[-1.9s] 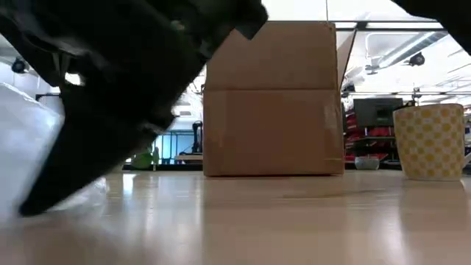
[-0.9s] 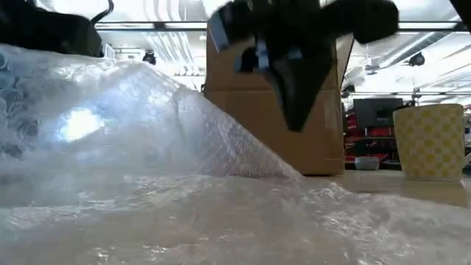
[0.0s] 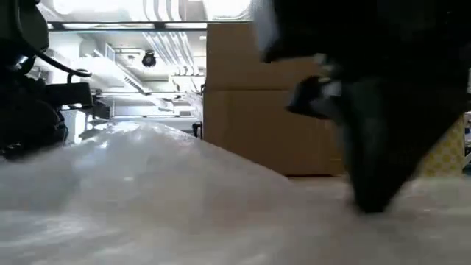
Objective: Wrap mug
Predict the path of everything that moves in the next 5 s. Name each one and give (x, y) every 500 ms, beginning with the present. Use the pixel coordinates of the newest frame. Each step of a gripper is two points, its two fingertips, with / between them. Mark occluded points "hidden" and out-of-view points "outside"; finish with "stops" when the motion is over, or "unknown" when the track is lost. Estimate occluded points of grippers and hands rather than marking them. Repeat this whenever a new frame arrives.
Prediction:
bubble wrap sheet: (213, 195) (250, 184) (247, 188) (236, 186) (230, 184) (237, 179) (242, 178) (235, 191) (229, 204) (229, 207) (231, 208)
left gripper: (6, 177)/(15, 173) (80, 115)/(85, 110) (77, 162)/(87, 157) (45, 138)/(53, 134) (19, 119)/(26, 116) outside outside outside outside outside outside
right gripper: (362, 211)/(380, 211) (394, 91)/(399, 91) (407, 177)/(417, 178) (357, 129)/(367, 130) (331, 91)/(341, 93) (404, 99)/(413, 99) (460, 111)/(469, 109) (450, 141)/(463, 139) (440, 172)/(457, 169) (435, 165)/(450, 161) (432, 149)/(443, 144)

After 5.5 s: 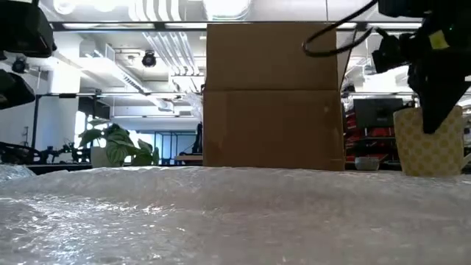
yellow patterned mug: (432, 143) (339, 81) (286, 93) (241, 122) (232, 128) stops
bubble wrap sheet: (232, 210) (232, 210) (232, 211) (232, 212) (232, 212) (232, 212) (232, 212) (232, 212) (236, 208) (248, 175) (256, 155)
left gripper: outside (1, 131)/(7, 129) (1, 131)/(5, 129) (0, 131)/(3, 128) (0, 131)/(4, 128) (1, 130)/(6, 127) (2, 129)/(7, 126) (2, 127)/(8, 124) (3, 126)/(9, 123) (13, 119)/(20, 115) (59, 101)/(64, 96)
right gripper: (428, 132)/(436, 127) (344, 52)/(352, 46) (288, 61)/(295, 54) (241, 94)/(244, 85) (311, 68)/(332, 51) outside outside outside outside (313, 16)/(322, 15) (286, 28)/(295, 28)

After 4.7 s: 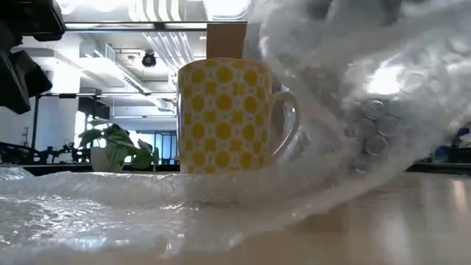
bubble wrap sheet: (254, 155) (258, 155) (262, 155) (265, 155) (265, 155) (259, 152) (265, 155) stops
left gripper: (20, 114)/(28, 109) (85, 92)/(88, 87) (150, 69)/(148, 66) (208, 55)/(201, 52) (218, 78)/(211, 77) (222, 82)/(214, 82) (222, 82)/(215, 82) (177, 65)/(171, 65) (218, 82)/(210, 82) stops
right gripper: (313, 16)/(322, 15) (268, 37)/(277, 37) (223, 57)/(232, 58) (191, 72)/(199, 74) (199, 73)/(208, 75) (261, 32)/(271, 35) (247, 43)/(256, 44) (239, 74)/(249, 75) (237, 72)/(247, 74) (254, 35)/(276, 37) (258, 17)/(284, 21)

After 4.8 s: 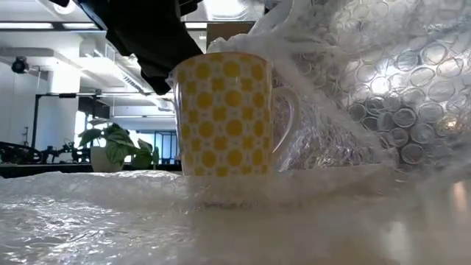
bubble wrap sheet: (265, 156) (265, 156) (263, 153) (263, 153) (263, 152) (262, 151) (255, 149) (232, 152) (201, 154) (188, 147) (190, 147)
left gripper: (219, 85)/(212, 85) (219, 85)/(212, 85) (226, 77)/(218, 77) (243, 34)/(235, 37) (234, 51)/(227, 53) (226, 68)/(219, 70) (221, 78)/(213, 79) (220, 79)/(213, 80) (215, 57)/(208, 59) (209, 37)/(201, 40) (210, 68)/(202, 70)
right gripper: (265, 13)/(294, 15) (247, 22)/(269, 31) (231, 19)/(253, 28) (228, 22)/(247, 34) (232, 21)/(249, 29) (237, 19)/(252, 25) (238, 29)/(252, 33) (232, 52)/(244, 55) (226, 67)/(238, 69) stops

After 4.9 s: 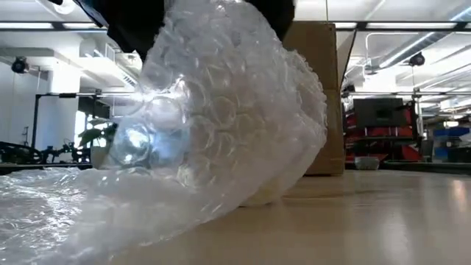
yellow patterned mug: (237, 127) (235, 127) (234, 127) (233, 127) (229, 126) (217, 126) (234, 128) (233, 128) (228, 128) (226, 128) (231, 129)
bubble wrap sheet: (190, 147) (188, 147) (193, 150) (198, 154) (201, 159) (198, 169) (210, 169) (207, 171) (199, 178) (193, 180) (183, 180)
left gripper: (210, 68)/(202, 70) (210, 69)/(202, 71) (212, 72)/(204, 74) (213, 74)/(206, 76) (212, 79)/(205, 80) (207, 75)/(199, 77) (233, 26)/(226, 30) (236, 53)/(229, 56) (226, 81)/(218, 83) (215, 75)/(207, 77) (201, 67)/(194, 68)
right gripper: (228, 70)/(239, 71) (230, 68)/(241, 69) (230, 71)/(241, 72) (230, 74)/(241, 75) (227, 74)/(238, 76) (222, 67)/(233, 68) (242, 67)/(255, 67) (244, 66)/(256, 67) (239, 83)/(251, 85) (244, 95)/(254, 96) (243, 102)/(253, 103)

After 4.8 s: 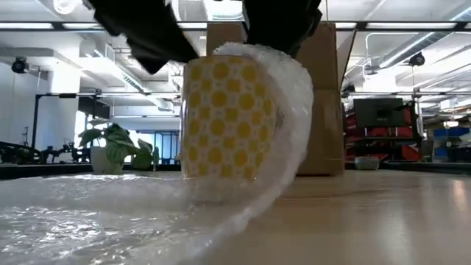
bubble wrap sheet: (184, 180) (182, 180) (185, 180) (205, 181) (214, 184) (219, 184) (214, 184) (208, 183) (203, 182) (194, 178) (186, 172)
left gripper: (200, 62)/(193, 63) (202, 75)/(196, 76) (204, 82)/(197, 83) (205, 82)/(198, 83) (206, 74)/(199, 76) (199, 37)/(193, 42) (226, 61)/(219, 64) (233, 73)/(226, 76) (229, 75)/(222, 77) (230, 75)/(223, 77) (233, 73)/(225, 75)
right gripper: (247, 99)/(256, 100) (238, 106)/(248, 107) (235, 103)/(245, 103) (246, 76)/(257, 77) (248, 92)/(259, 93) (246, 94)/(256, 95) (252, 94)/(262, 95) (257, 43)/(280, 51) (250, 13)/(287, 26) (247, 57)/(270, 63) (248, 97)/(258, 99)

